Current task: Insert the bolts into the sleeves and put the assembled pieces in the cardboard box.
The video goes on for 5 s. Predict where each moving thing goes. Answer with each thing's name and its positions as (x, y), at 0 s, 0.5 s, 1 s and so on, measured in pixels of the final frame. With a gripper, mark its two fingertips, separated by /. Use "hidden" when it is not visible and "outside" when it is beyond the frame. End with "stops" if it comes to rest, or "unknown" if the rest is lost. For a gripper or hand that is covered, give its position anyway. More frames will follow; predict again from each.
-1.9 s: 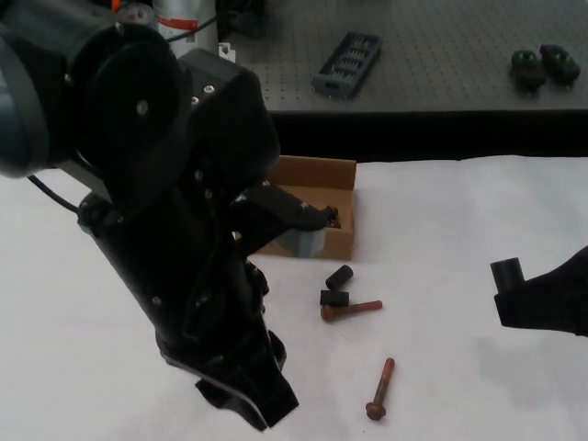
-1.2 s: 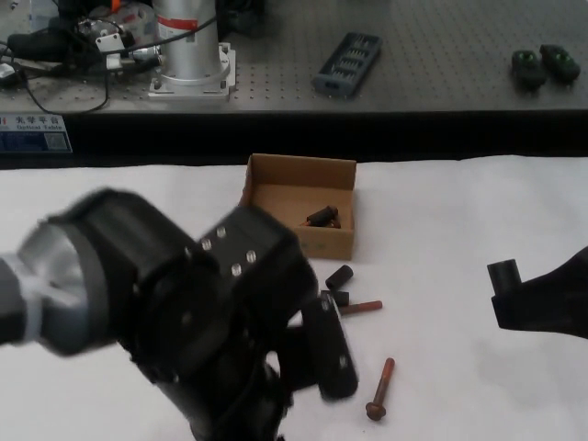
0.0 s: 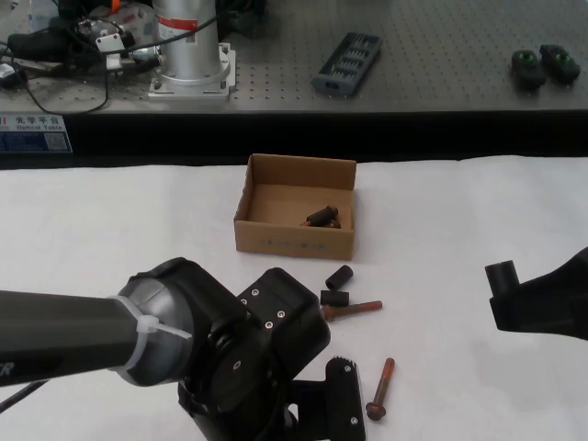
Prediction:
rusty bolt: hidden hidden (233, 346) (258, 370) (255, 384) (256, 380) (258, 377) stops
black sleeve: (505, 285) (504, 285) (500, 288) (498, 289) (500, 293) (504, 305) (508, 316) (512, 325) stops
robot's left gripper: outside (298, 439)/outside (251, 312)/(249, 320) (271, 347)/(266, 353) (266, 348)/(260, 354) (278, 330)/(256, 349) (274, 274)/(272, 308) (253, 300)/(286, 293) (253, 349)/(280, 330) (266, 355)/(290, 334) (273, 346)/(294, 327)
robot's right gripper: (506, 308)/(514, 305) (506, 308)/(514, 306) (502, 312)/(509, 308) (502, 312)/(509, 307) (502, 313)/(509, 308) (503, 314)/(509, 309) (509, 334)/(516, 329) (516, 352)/(523, 347) stops

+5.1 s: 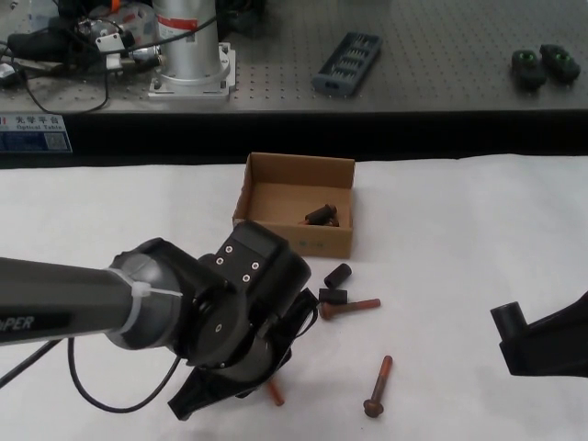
rusty bolt: (263, 374) (263, 339) (260, 263) (254, 174) (255, 153) (257, 133) (258, 134) (258, 132) (264, 155) (274, 191) (286, 215)
black sleeve: (512, 325) (511, 330) (455, 320) (336, 273) (279, 233) (276, 225) (271, 212) (268, 208) (268, 203) (274, 200) (285, 197)
robot's left gripper: (275, 344)/(291, 330) (285, 340)/(291, 335) (267, 260)/(274, 257) (256, 115)/(261, 113) (248, 88)/(252, 86) (249, 79)/(253, 77) (250, 80)/(254, 78) (250, 79)/(254, 76) (256, 96)/(259, 93) (264, 140)/(268, 138) (261, 120)/(280, 116)
robot's right gripper: (516, 351)/(523, 348) (517, 353)/(524, 349) (495, 357)/(502, 354) (298, 298)/(305, 298) (272, 253)/(279, 254) (271, 248)/(278, 250) (267, 235)/(273, 236) (263, 228)/(270, 230) (261, 223)/(268, 225) (269, 231)/(275, 233) (276, 224)/(282, 225)

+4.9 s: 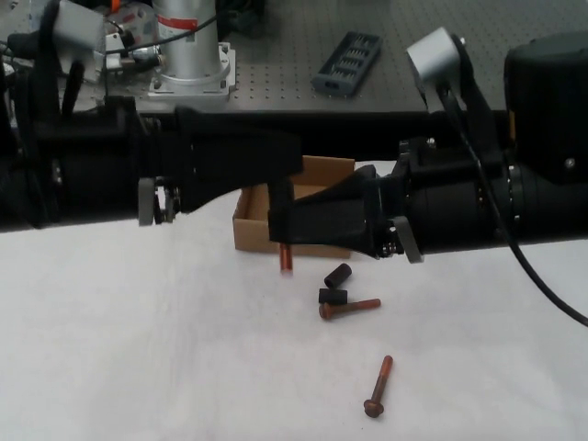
rusty bolt: (282, 218) (304, 205) (314, 160) (311, 182) (297, 199) (261, 203) stops
black sleeve: (281, 199) (302, 186) (315, 146) (310, 171) (295, 192) (261, 196) stops
robot's left gripper: (262, 132)/(279, 129) (242, 67)/(263, 61) (81, 154)/(115, 146) (7, 208)/(51, 209) outside/(45, 208) outside/(41, 210) outside/(31, 208) outside/(30, 207) outside/(30, 207) outside/(30, 208) outside/(30, 216)
robot's right gripper: (276, 224)/(282, 225) (296, 211)/(301, 213) (304, 151)/(309, 154) (311, 174)/(318, 177) (302, 169)/(320, 174) (313, 169)/(331, 173) (388, 243)/(410, 241) (469, 334)/(494, 328) (447, 313)/(471, 306) (416, 279)/(422, 249) (398, 256)/(395, 234)

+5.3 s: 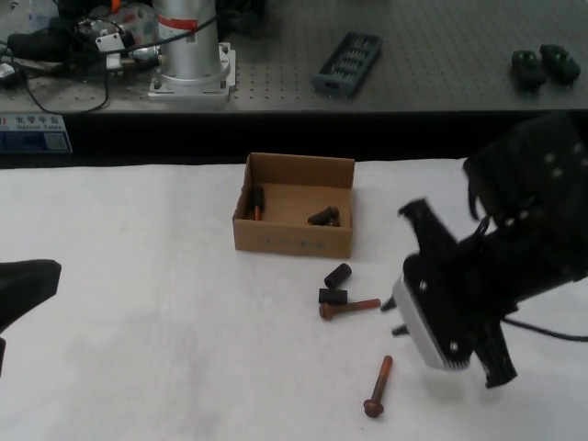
rusty bolt: (379, 389) (379, 389) (379, 389) (379, 389) (382, 389) (387, 390) (387, 390) hidden (361, 278) (399, 292) (444, 267)
robot's left gripper: outside/(30, 219) outside/(30, 224) outside/(31, 233) outside/(31, 233) outside/(31, 242) outside/(31, 242) outside/(31, 242) outside/(32, 238) outside/(51, 247) (113, 251)/(151, 266) (271, 232)/(292, 269)
robot's right gripper: (399, 324)/(391, 305) (399, 365)/(387, 348) (394, 389)/(374, 368) (390, 414)/(370, 394) (390, 412)/(371, 396) (388, 407)/(378, 398) (384, 384)/(376, 375) (340, 269)/(339, 257) (343, 276)/(349, 268) (373, 284)/(380, 277) (427, 248)/(433, 242)

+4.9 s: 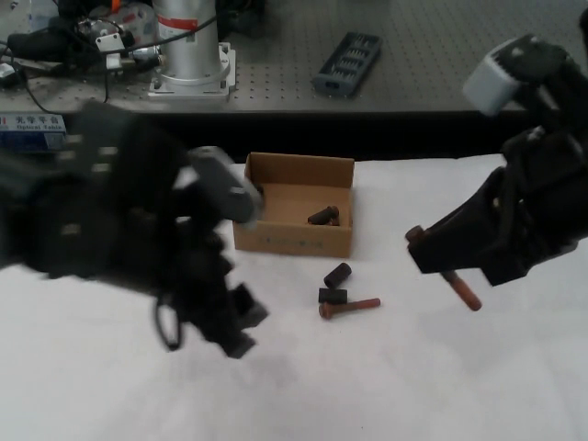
rusty bolt: (443, 268) (450, 260) (449, 260) (448, 261) (447, 261) (446, 262) (446, 261) (445, 260) (445, 260) (445, 260) (433, 235)
black sleeve: (333, 297) (333, 297) (333, 297) (333, 297) (333, 297) (333, 297) (334, 300) (336, 302) (336, 304) (330, 305) (304, 276)
rusty bolt: (348, 308) (348, 308) (348, 308) (347, 310) (346, 312) (346, 315) (352, 318) (359, 322) stops
robot's left gripper: (252, 247)/(274, 283) (322, 214)/(330, 246) (348, 228)/(354, 257) (347, 239)/(351, 267) (348, 241)/(352, 269) (342, 258)/(344, 282) (331, 250)/(333, 274) (347, 261)/(350, 285) (352, 264)/(354, 288) (344, 271)/(345, 284) (314, 244)/(317, 257)
robot's right gripper: (420, 255)/(427, 248) (431, 244)/(437, 238) (430, 244)/(437, 238) (428, 245)/(434, 239) (427, 246)/(434, 240) (428, 245)/(434, 239) (427, 245)/(433, 239) (427, 243)/(432, 237) stops

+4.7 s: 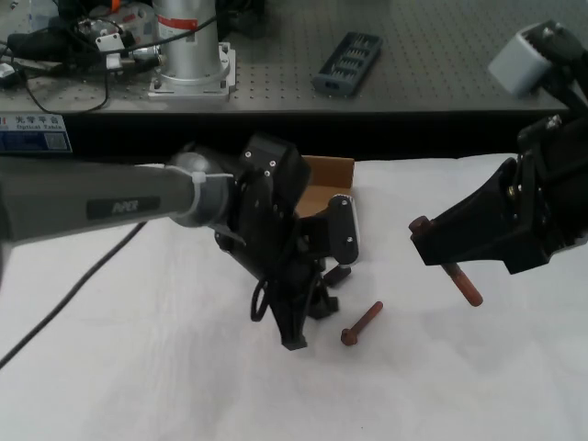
rusty bolt: (445, 260) (425, 219) (382, 142) (344, 107) (335, 92) (335, 86) (336, 87) (336, 90) (346, 86) (340, 89) (335, 89)
black sleeve: (325, 305) (289, 257) (299, 253) (303, 217) (305, 180) (307, 152) (312, 150) (321, 160) (322, 182) (324, 166) (326, 156)
robot's left gripper: (342, 270)/(343, 283) (300, 221)/(305, 234) (300, 232)/(309, 242) (295, 190)/(304, 195) (298, 150)/(307, 153) (297, 135)/(307, 137) (304, 124)/(313, 125) (310, 131)/(319, 132) (313, 167)/(320, 169) (314, 144)/(321, 146) (314, 133)/(321, 135)
robot's right gripper: (427, 243)/(432, 237) (408, 190)/(416, 187) (383, 113)/(390, 115) (340, 69)/(346, 76) (336, 56)/(342, 65) (336, 52)/(341, 62) (335, 53)/(340, 62) (334, 55)/(339, 64) (348, 50)/(353, 59) (338, 54)/(343, 63) (333, 56)/(338, 65)

